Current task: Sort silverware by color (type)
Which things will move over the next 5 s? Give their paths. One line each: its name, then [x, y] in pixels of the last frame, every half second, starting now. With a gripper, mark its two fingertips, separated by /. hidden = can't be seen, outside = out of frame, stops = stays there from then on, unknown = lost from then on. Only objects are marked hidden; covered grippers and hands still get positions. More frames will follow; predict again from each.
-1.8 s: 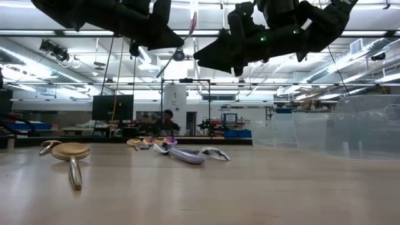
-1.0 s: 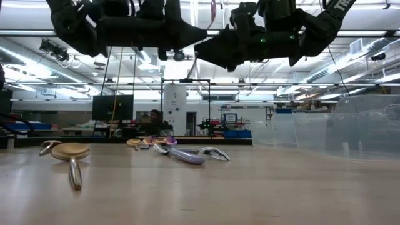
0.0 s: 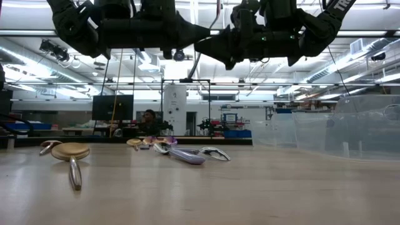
iridescent purple spoon: [206, 38] [207, 50] [215, 62] [234, 67] [262, 76] [281, 86] [298, 93] [304, 103] [312, 106] [325, 108] hidden
robot's left gripper: [210, 32]/[211, 31] [205, 48]/[210, 42] [191, 53]/[197, 48] [174, 70]/[180, 63] [171, 75]/[177, 69] [167, 80]/[172, 75] stops
robot's right gripper: [195, 46]/[195, 47] [197, 61]/[197, 63] [201, 77]/[201, 78] [229, 80]/[230, 81] [262, 86]/[263, 86] [291, 100]/[292, 99] [302, 103]/[303, 103] [310, 113]/[311, 112] [327, 114]/[327, 114] [336, 114]/[337, 113] [333, 114]/[335, 113]

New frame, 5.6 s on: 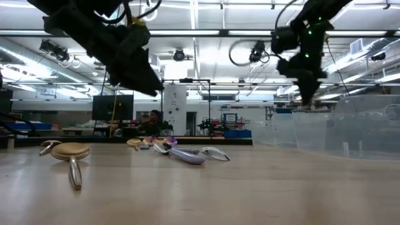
gold spoon: [50, 147] [50, 147] [50, 147] [50, 147] [50, 147] [50, 147] [50, 147] [50, 147] [54, 144] [76, 132] [97, 119]
robot's left gripper: [156, 95]/[162, 90] [130, 114]/[141, 110] [90, 130]/[103, 130] [65, 133]/[81, 131] [30, 133]/[49, 134] [52, 129]/[65, 130] [54, 126]/[72, 126] [46, 137]/[66, 139] [40, 151]/[55, 153] [48, 150]/[50, 150] [75, 135]/[77, 135]
robot's right gripper: [303, 105]/[305, 105] [249, 82]/[251, 83] [233, 72]/[233, 75] [240, 80]/[240, 82] [243, 77]/[242, 80] [244, 77]/[243, 80] [248, 73]/[247, 76] stops

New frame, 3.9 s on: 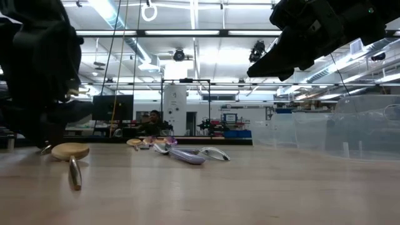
gold spoon: [50, 147] [71, 134] [93, 121] [114, 109] [167, 65] [203, 46] [234, 30] [241, 30] [247, 42] [279, 61] [344, 88]
robot's left gripper: [41, 148]/[56, 151] [47, 150]/[51, 151] [67, 140]/[69, 140] [138, 97]/[139, 97] [177, 56]/[178, 55] [203, 29]/[204, 27] [242, 17]/[242, 15] [247, 17]/[247, 16] [245, 30]/[249, 23] [217, 48]/[226, 41] [190, 59]/[197, 57]
robot's right gripper: [250, 72]/[248, 75] [249, 72]/[248, 76] [249, 73]/[247, 76] [243, 73]/[243, 76] [236, 57]/[236, 63] [234, 51]/[234, 61] [232, 49]/[233, 57] [230, 43]/[230, 46] [235, 57]/[235, 59] [273, 74]/[273, 75] [360, 107]/[360, 108]

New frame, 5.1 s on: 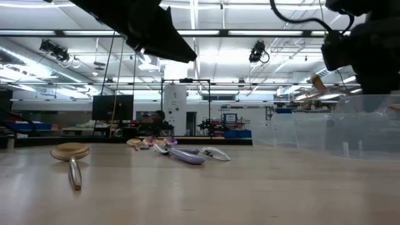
gold spoon: [355, 94] [354, 115] [352, 136] [351, 149] stops
robot's left gripper: [189, 60]/[195, 58] [180, 69]/[187, 65] [171, 74]/[177, 70] [145, 82]/[150, 79] [136, 95]/[145, 93] [138, 113]/[147, 115] [134, 133]/[143, 135] [141, 132]/[153, 130] [131, 130]/[147, 130] [121, 135]/[137, 135] [126, 137]/[143, 137]
robot's right gripper: [370, 111]/[371, 112] [380, 116]/[381, 119] [348, 99]/[350, 103] [292, 77]/[292, 81] [272, 74]/[273, 77] [256, 87]/[257, 89] [243, 88]/[244, 91] [239, 97]/[240, 99] [237, 103]/[238, 105] [235, 99]/[236, 101] [234, 96]/[235, 98]

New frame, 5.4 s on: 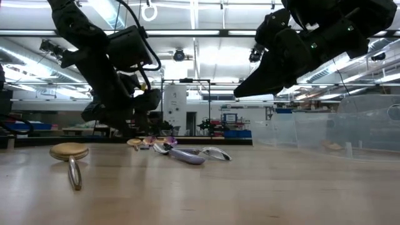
gold spoon: [134, 144] [134, 144] [128, 139] [121, 135] [139, 114] [162, 88] [185, 63] [197, 47] [209, 30] [218, 25] [221, 36]
robot's left gripper: [132, 132]/[148, 130] [124, 145]/[139, 146] [124, 150]/[126, 150] [129, 139]/[131, 139] [159, 106]/[160, 106] [185, 70]/[186, 70] [199, 54]/[200, 53] [205, 30]/[205, 29] [212, 11]/[212, 9] [233, 3]/[234, 2] [234, 9]/[235, 8]
robot's right gripper: [235, 94]/[235, 96] [234, 91]/[234, 93] [234, 91]/[234, 93] [236, 95]/[236, 97] [235, 96]/[235, 98] [228, 87]/[230, 91] [225, 74]/[226, 84] [220, 56]/[218, 67] [213, 32]/[212, 42] [212, 28]/[212, 36] [212, 26]/[212, 27]

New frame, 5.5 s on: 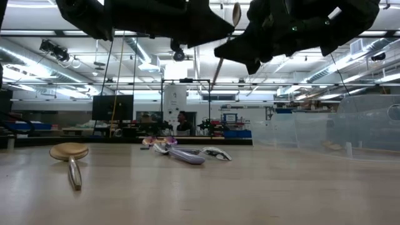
gold spoon: [225, 46] [255, 58] [286, 70] [313, 85] [329, 111] [345, 137] [334, 148] stops
robot's left gripper: [226, 35]/[234, 30] [211, 67]/[219, 63] [207, 73]/[214, 70] [207, 74]/[214, 71] [207, 73]/[214, 70] [205, 76]/[214, 71] [183, 106]/[193, 102] [159, 126]/[170, 124] [142, 128]/[154, 127] [115, 115]/[129, 112] [71, 116]/[87, 110]
robot's right gripper: [215, 52]/[215, 53] [239, 73]/[239, 75] [277, 82]/[277, 83] [331, 102]/[331, 104] [357, 121]/[358, 122] [373, 120]/[374, 124] [313, 102]/[312, 109] [252, 58]/[251, 64] [239, 82]/[239, 87] [231, 96]/[230, 100] [228, 83]/[226, 87]

